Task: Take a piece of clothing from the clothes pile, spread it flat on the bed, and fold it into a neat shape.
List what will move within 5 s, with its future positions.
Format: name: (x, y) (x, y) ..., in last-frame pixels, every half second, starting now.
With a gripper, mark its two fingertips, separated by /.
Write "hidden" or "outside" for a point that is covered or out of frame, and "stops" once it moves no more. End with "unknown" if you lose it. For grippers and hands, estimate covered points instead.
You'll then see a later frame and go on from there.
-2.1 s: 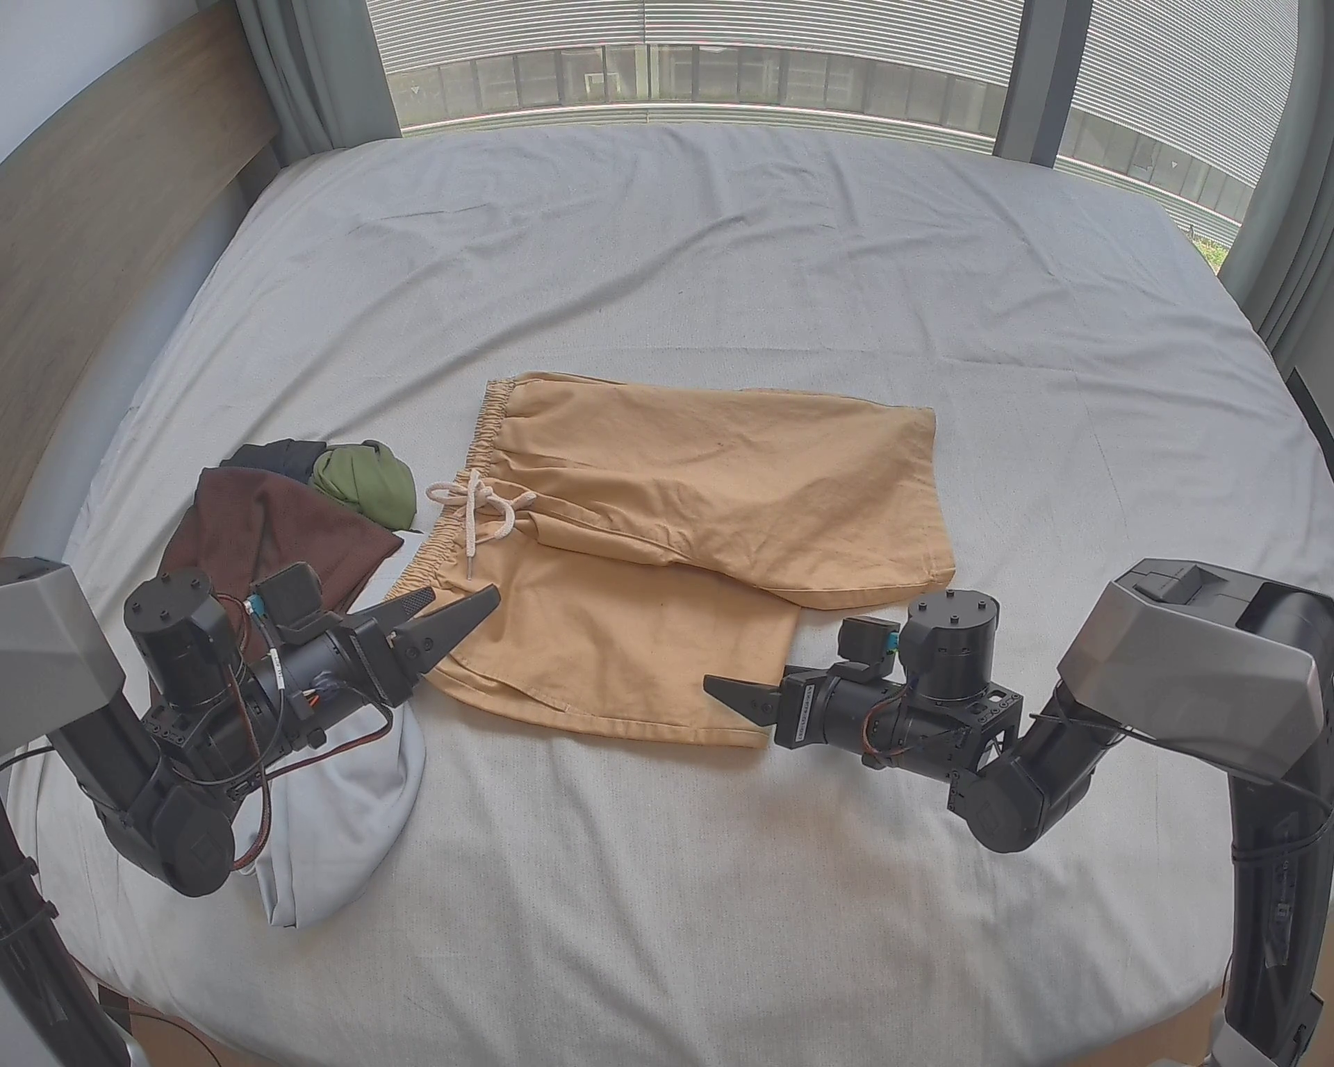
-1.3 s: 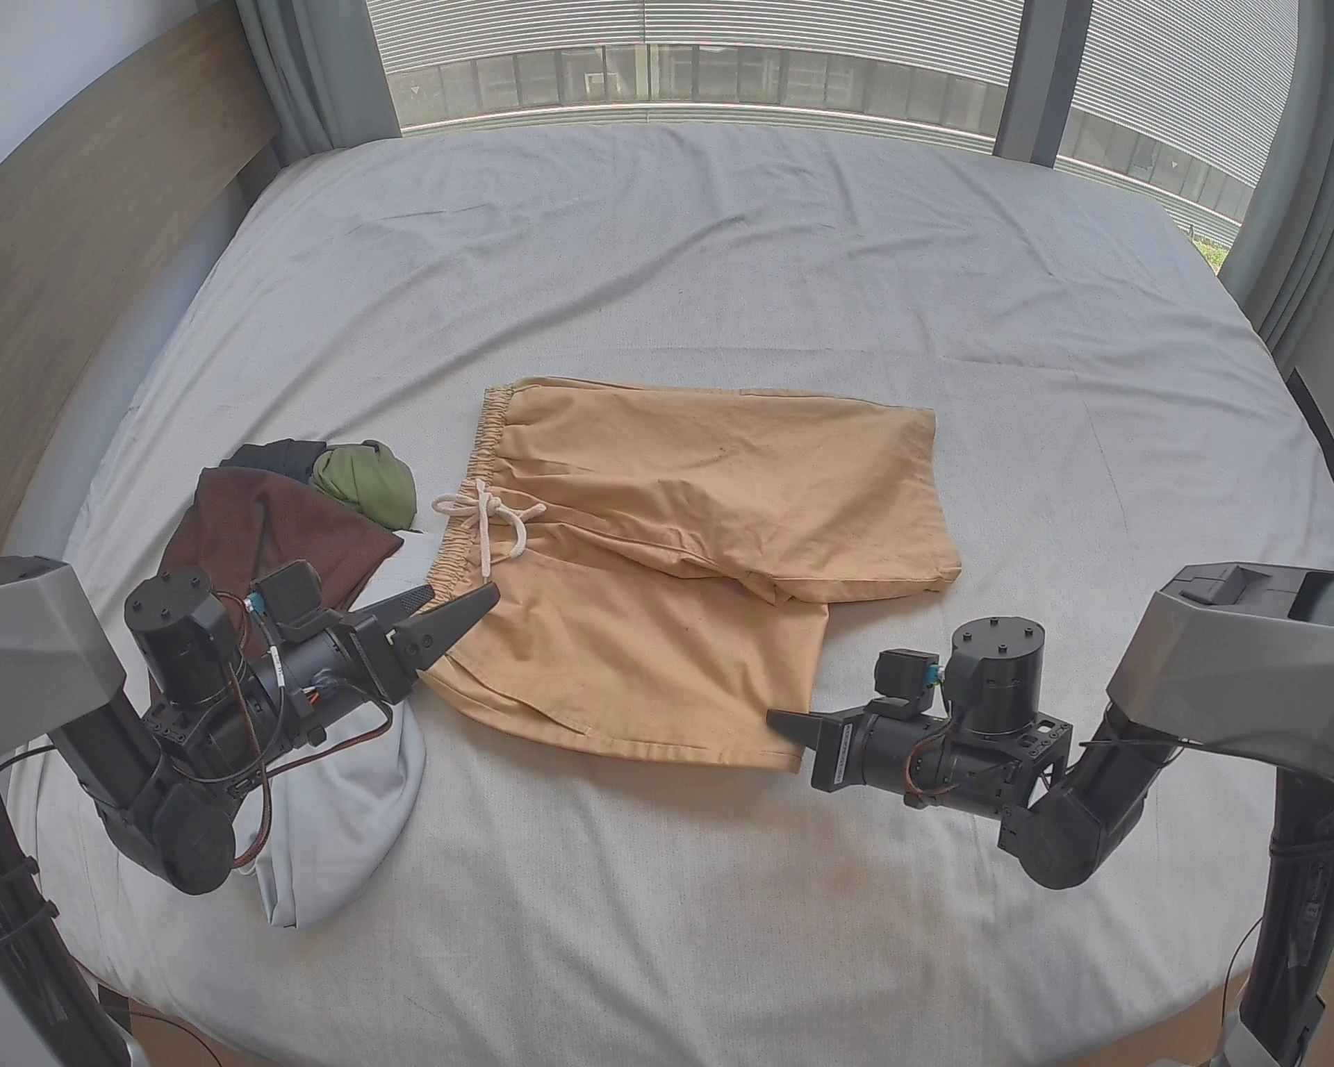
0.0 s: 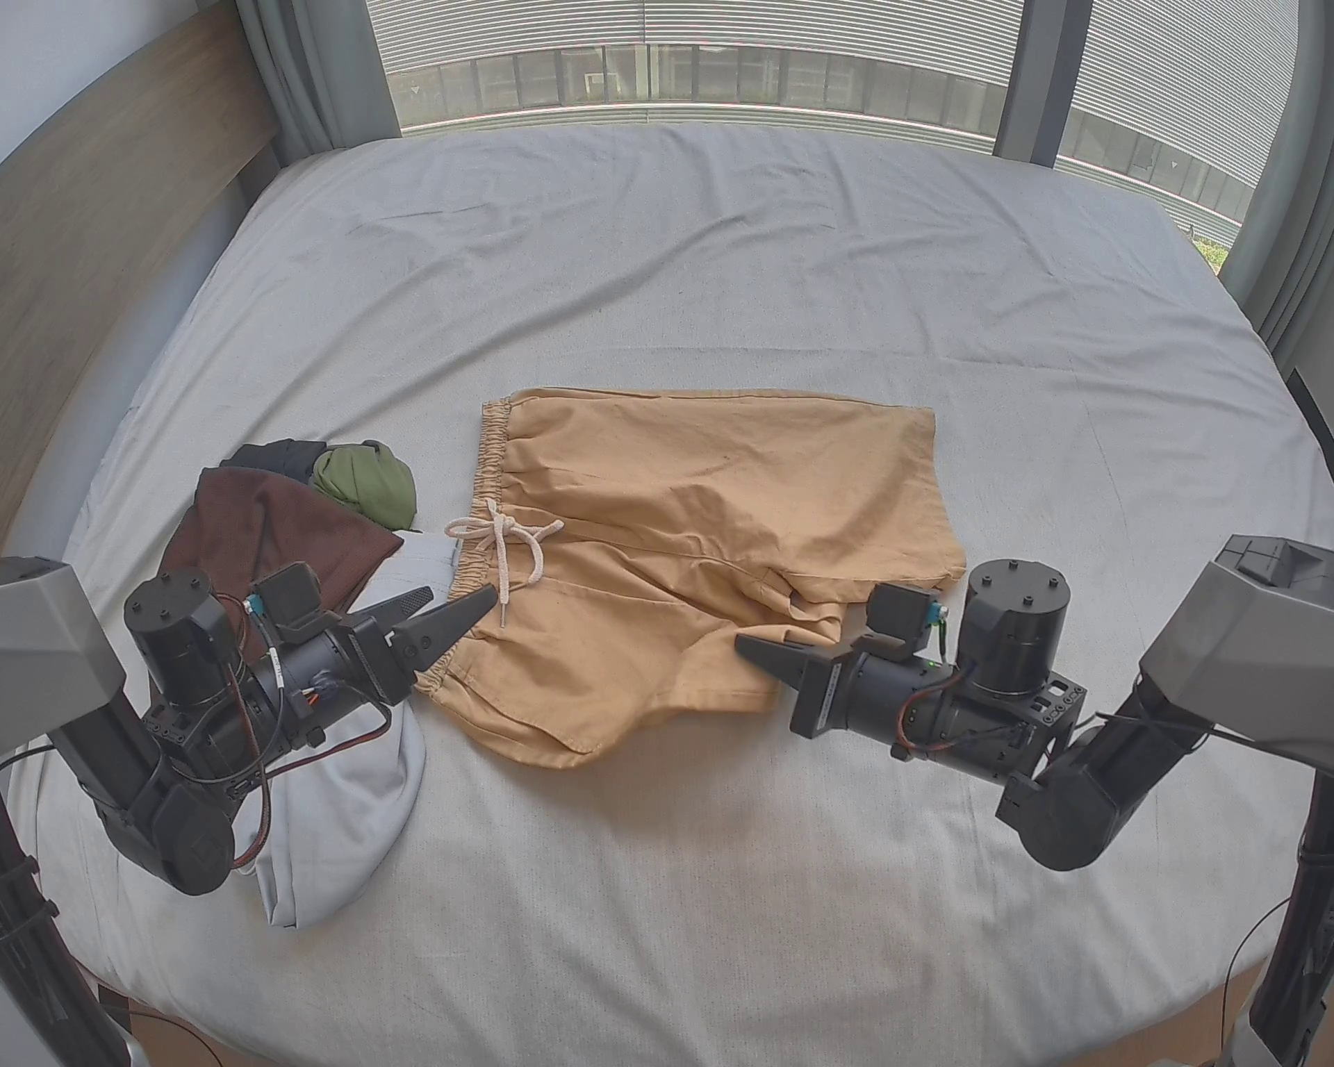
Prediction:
tan drawstring shorts: (673, 556) (672, 548) (671, 539) stops
robot's right gripper: (742, 637)/(745, 636) (695, 580)/(698, 580) (680, 514)/(683, 514) (660, 469)/(663, 469) (654, 464)/(658, 464) (629, 438)/(708, 450) (683, 503)/(766, 513) (782, 547)/(860, 554) (777, 580)/(854, 582) (782, 588)/(857, 591) (805, 578)/(819, 578)

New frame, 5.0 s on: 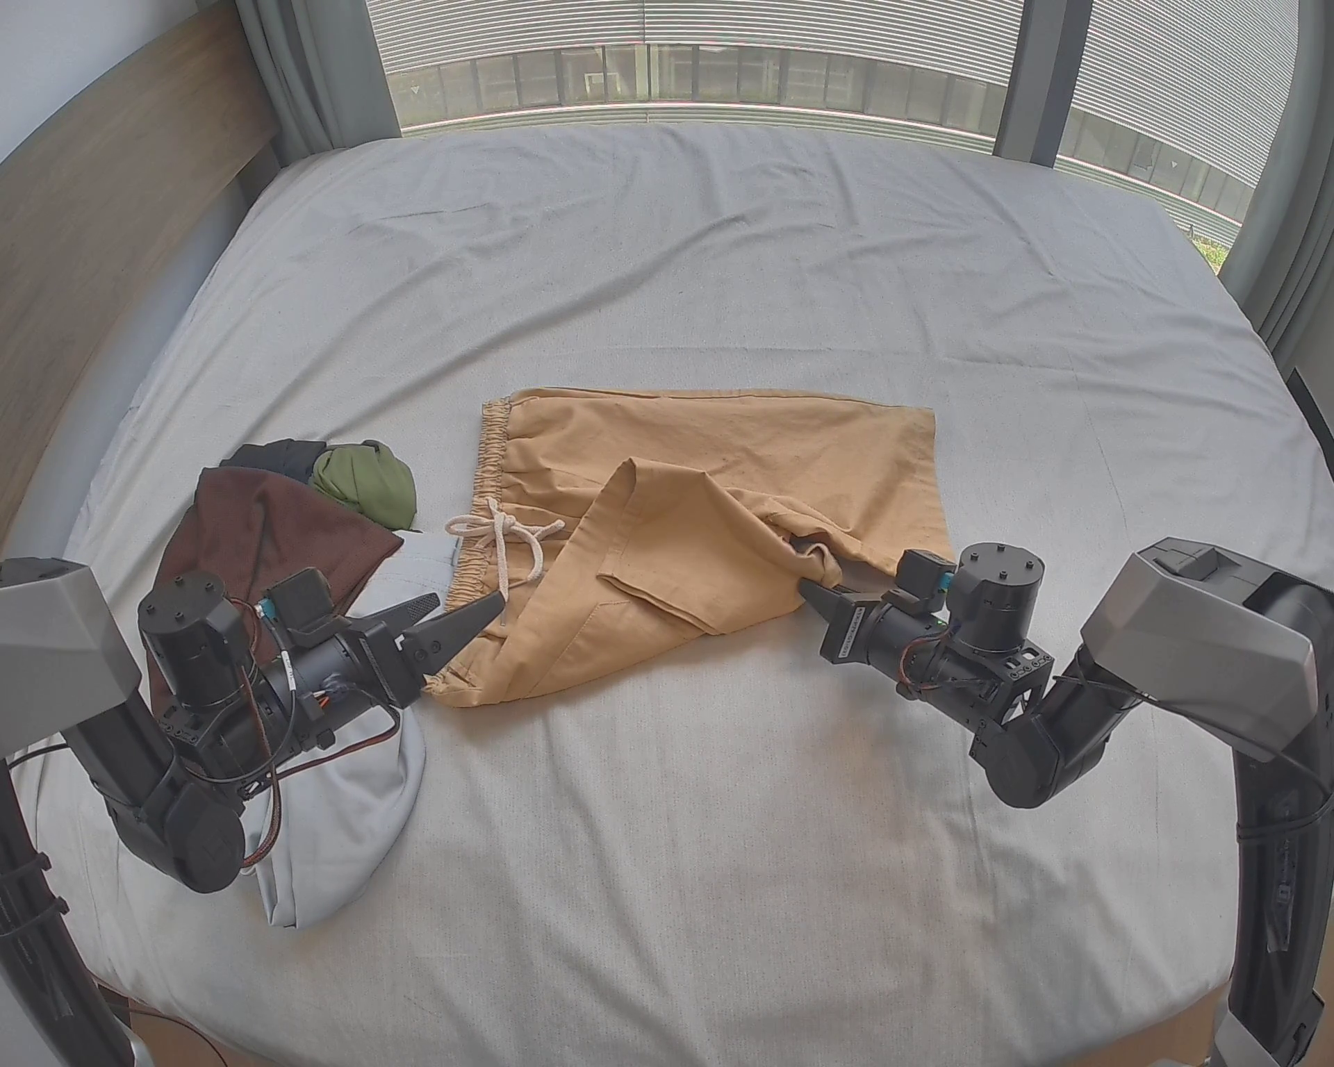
robot's right gripper: (805, 578)/(819, 578) (805, 586)/(810, 586) (823, 590)/(828, 591) (830, 620)/(835, 620) (811, 613)/(845, 619) (788, 629)/(864, 638) (786, 655)/(862, 655) (741, 688)/(820, 686) (685, 718)/(770, 671) (695, 710)/(771, 640) (713, 684)/(787, 619)

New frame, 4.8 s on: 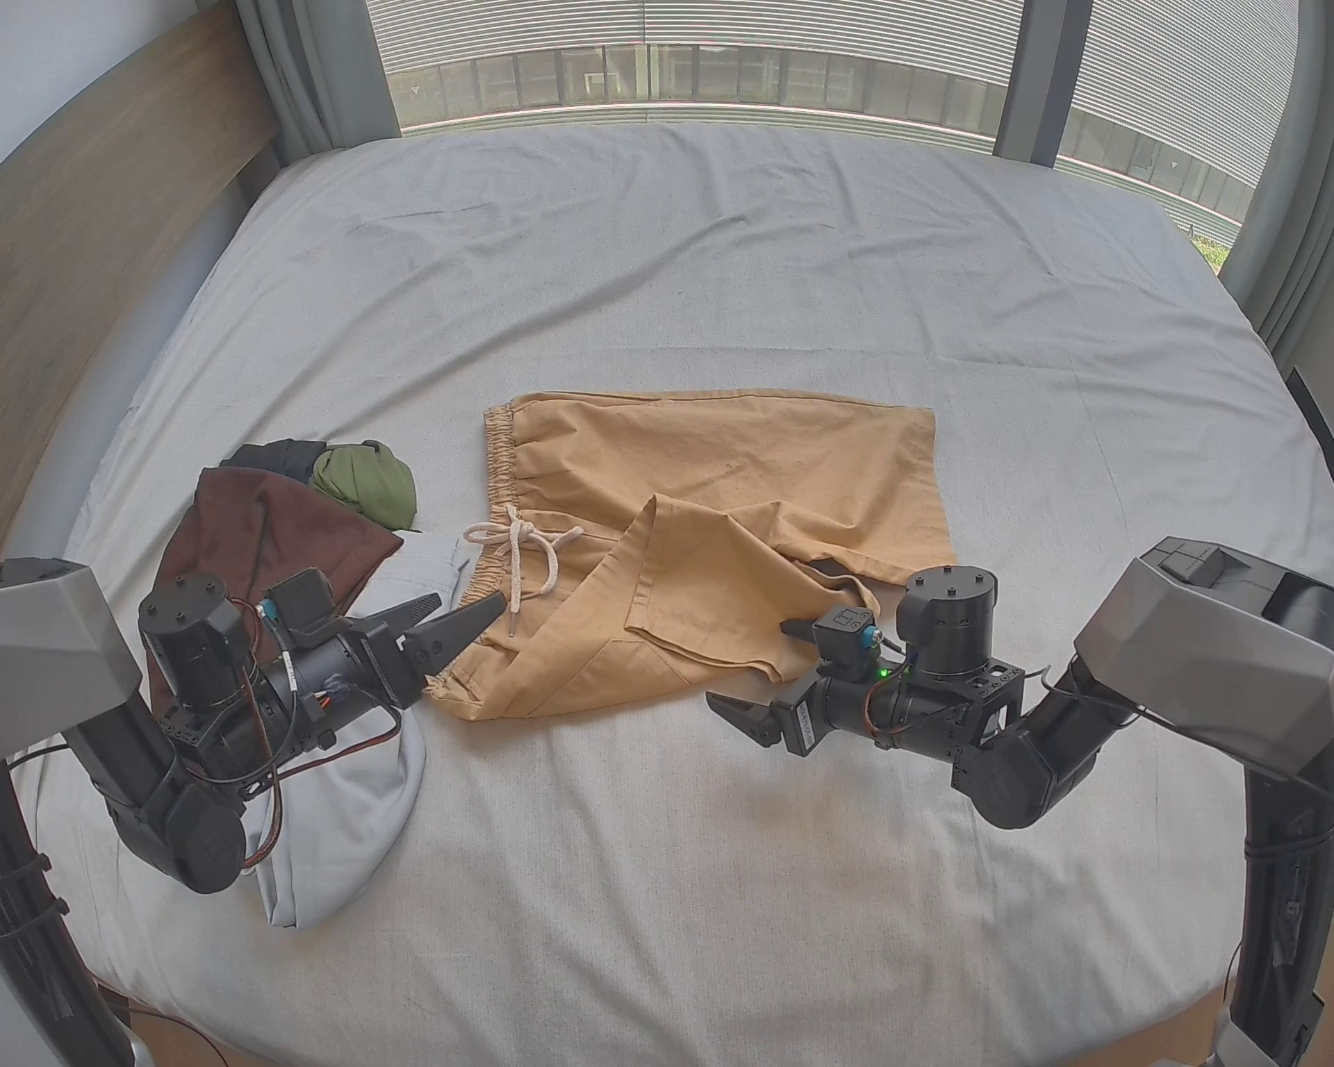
tan drawstring shorts: (684, 544) (684, 544) (684, 544) (688, 547) (693, 553) (697, 561) (697, 581) stops
robot's right gripper: (711, 689)/(785, 623) (716, 679)/(782, 621) (764, 643)/(769, 639) (821, 614)/(827, 609) (900, 607)/(905, 603) (914, 653)/(919, 649) (913, 672)/(924, 662) (914, 692)/(985, 628) (951, 676)/(1018, 652) (956, 727)/(1020, 679) (920, 736)/(983, 684)

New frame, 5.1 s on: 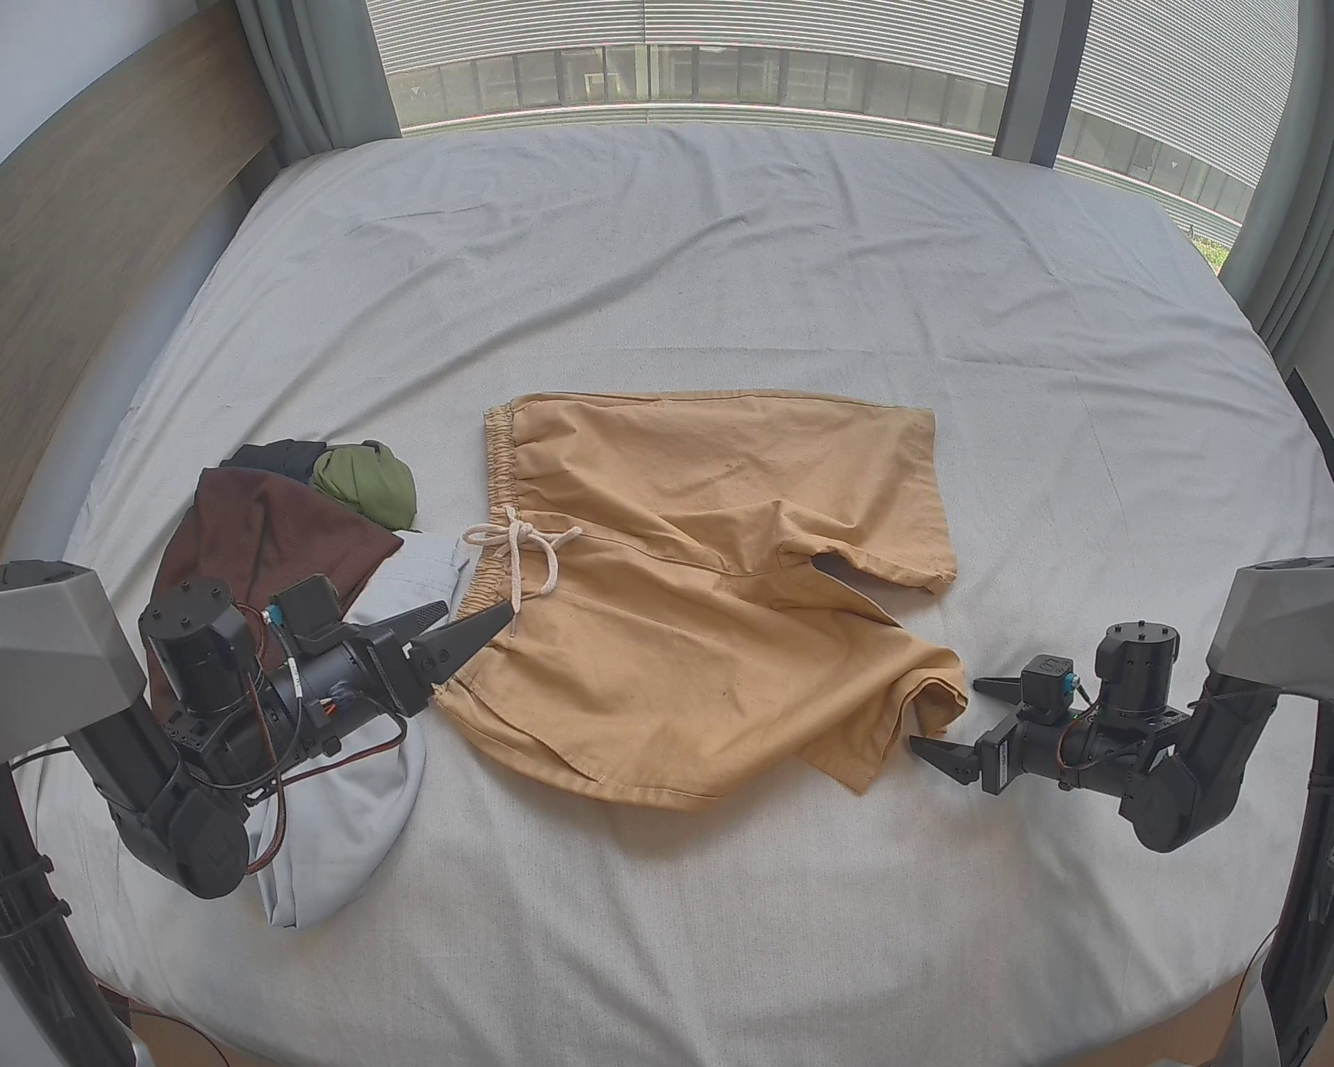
robot's left gripper: (443, 604)/(506, 608) (443, 604)/(506, 608) (444, 605)/(507, 608) (444, 605)/(507, 608) (442, 604)/(504, 608) (437, 615)/(499, 618) (433, 633)/(495, 636) (407, 679)/(467, 674) (405, 700)/(465, 689) (422, 689)/(481, 678) (443, 686)/(469, 681)
robot's right gripper: (914, 735)/(977, 682) (939, 701)/(944, 696) (974, 637)/(980, 633) (973, 606)/(983, 600) (981, 657)/(1049, 618) (952, 747)/(1019, 692) (890, 751)/(963, 707) (865, 727)/(937, 690) stops

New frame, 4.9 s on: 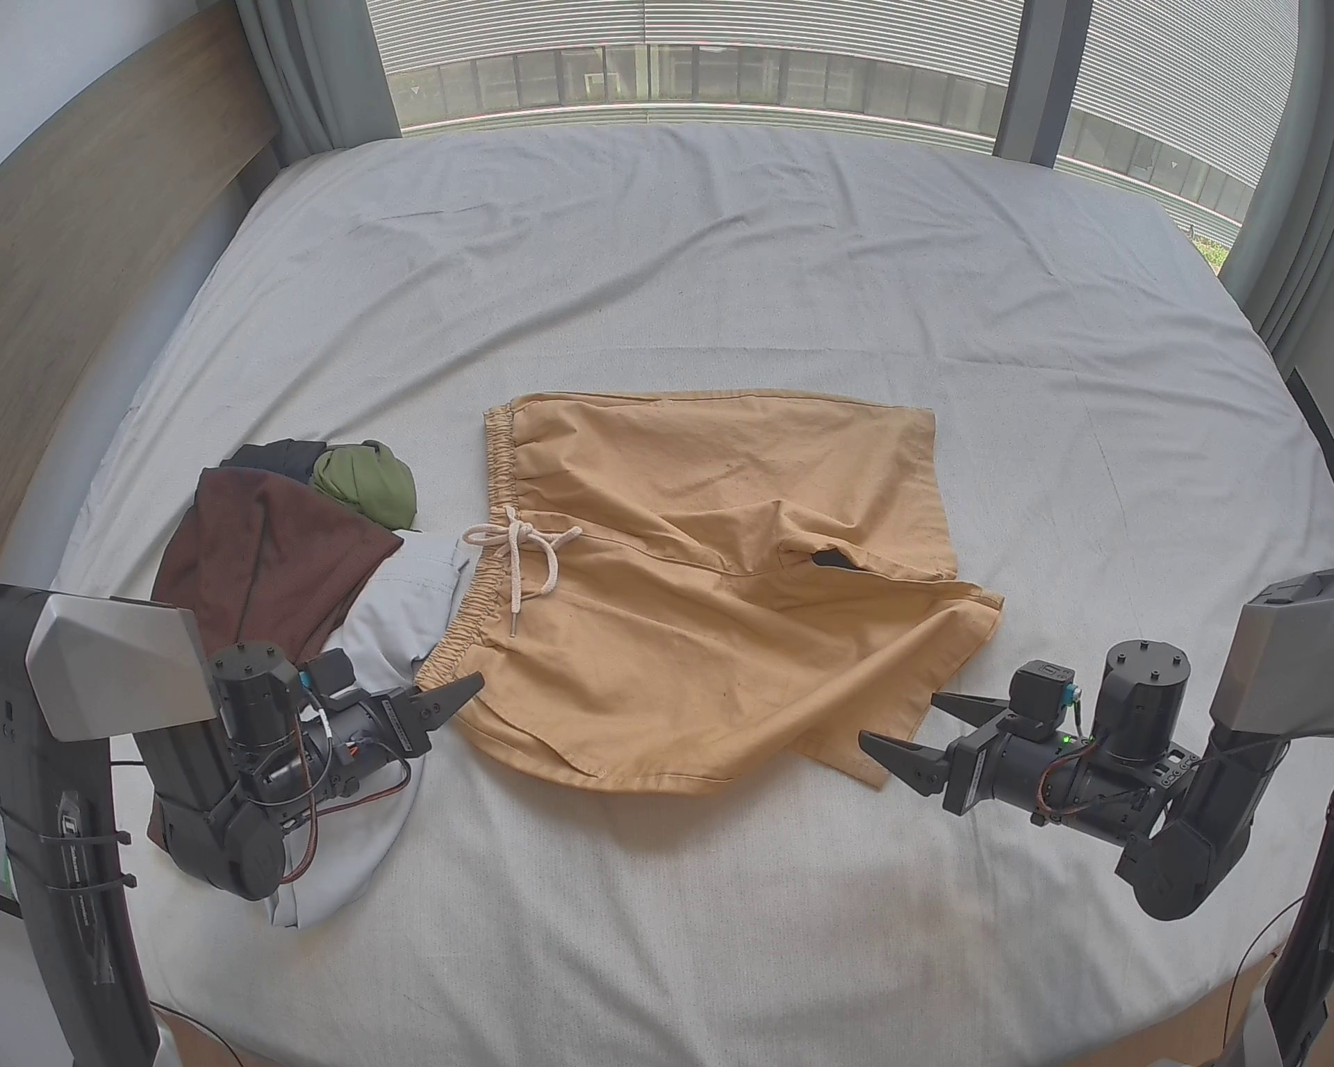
robot's left gripper: (431, 688)/(480, 679) (453, 685)/(458, 684) (421, 668)/(468, 642) (419, 658)/(471, 627) (455, 664)/(458, 662) (447, 660)/(450, 658) (442, 643)/(445, 642) (444, 641)/(447, 640) (444, 641)/(447, 639) (444, 643)/(447, 641) (433, 662)/(436, 660)
robot's right gripper: (865, 729)/(936, 693) (867, 727)/(938, 691) (867, 728)/(938, 692) (866, 729)/(938, 693) (867, 729)/(938, 693) (868, 741)/(939, 705) (862, 780)/(930, 754) (836, 776)/(897, 771) (835, 767)/(873, 767) (868, 769)/(871, 769) (923, 806)/(927, 805)

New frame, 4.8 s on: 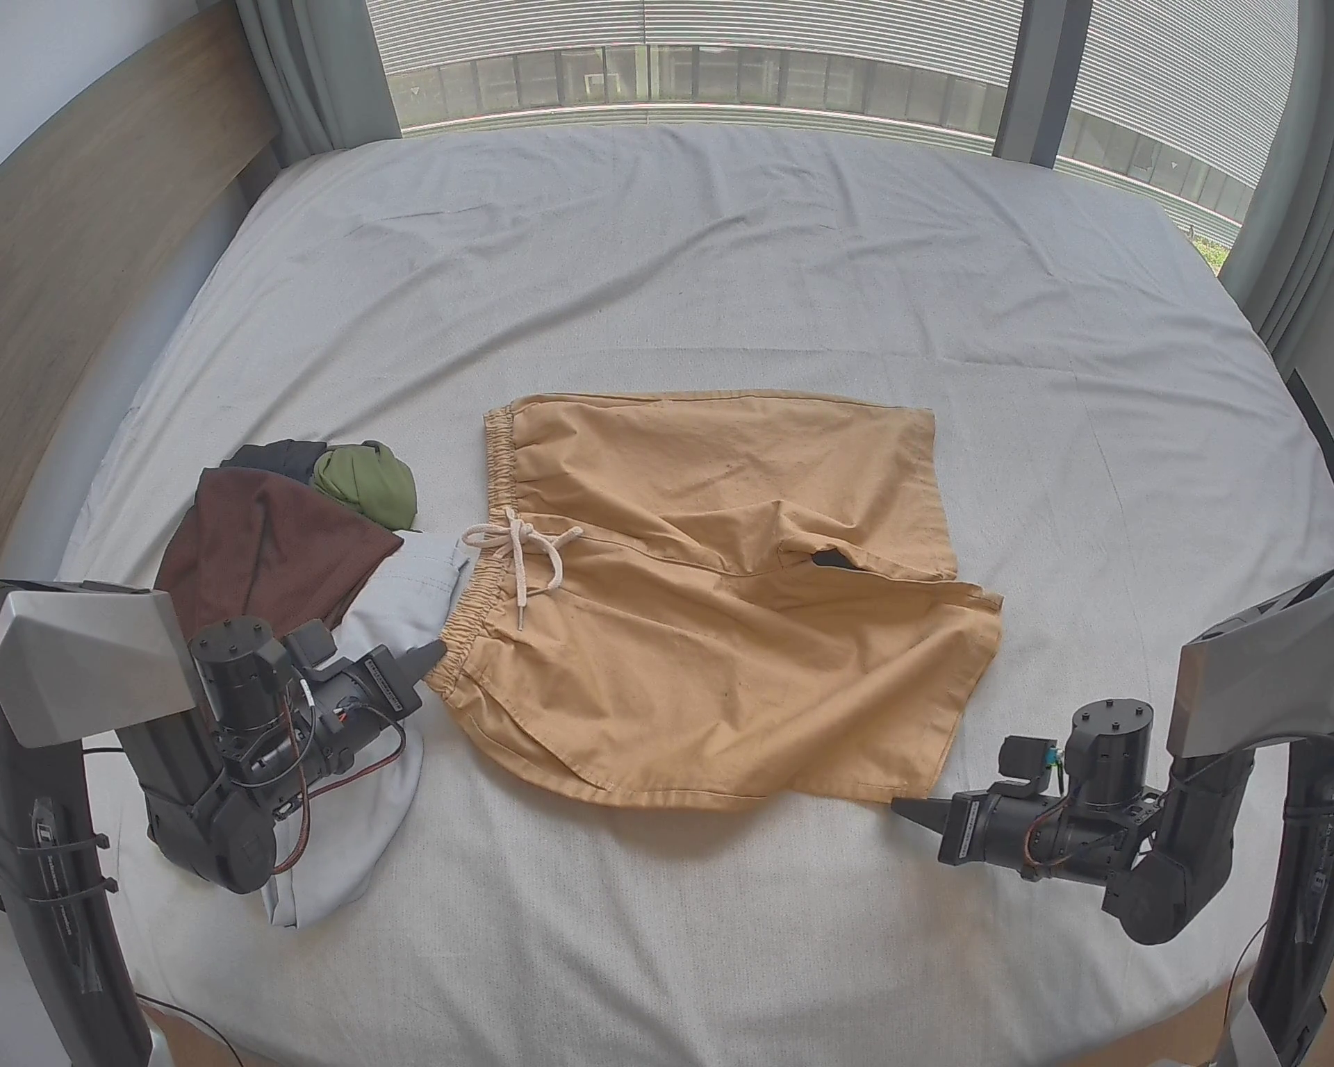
tan drawstring shorts: (715, 596) (719, 612) (722, 629) (725, 642) (725, 648) stops
robot's left gripper: (439, 648)/(442, 646) (424, 705)/(428, 703) (417, 736)/(420, 734) (418, 742)/(421, 740) (418, 767)/(421, 766) (415, 781)/(418, 780) (412, 770)/(414, 768) (395, 774)/(436, 754) (378, 695)/(431, 665) (431, 688)/(485, 669) (447, 702)/(504, 687)
robot's right gripper: (894, 796)/(898, 796) (950, 824)/(954, 823) (962, 855)/(966, 854) (966, 875)/(969, 874) (970, 879)/(974, 878) (974, 886)/(978, 884) (946, 873)/(998, 851) (940, 875)/(1002, 849) (959, 783)/(1018, 758) (964, 602)/(1021, 590) (940, 548)/(990, 562)

